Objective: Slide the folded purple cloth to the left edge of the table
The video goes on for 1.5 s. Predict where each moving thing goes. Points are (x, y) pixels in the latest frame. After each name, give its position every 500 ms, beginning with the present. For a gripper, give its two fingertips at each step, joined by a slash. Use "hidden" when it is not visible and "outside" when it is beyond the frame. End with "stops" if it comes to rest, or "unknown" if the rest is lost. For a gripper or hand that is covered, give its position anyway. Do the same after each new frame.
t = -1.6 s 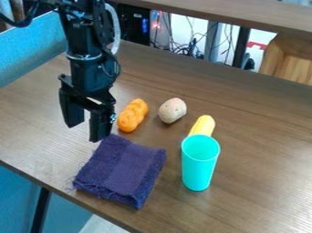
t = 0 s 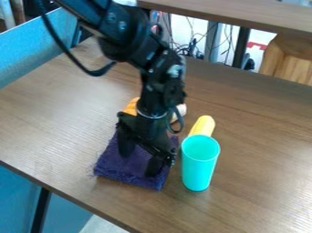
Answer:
folded purple cloth: (137, 158) (79, 143) (55, 136) (35, 142)
black robot gripper: (125, 155)/(151, 175) (69, 136)/(91, 156) (45, 129)/(66, 146) (20, 130)/(45, 148)

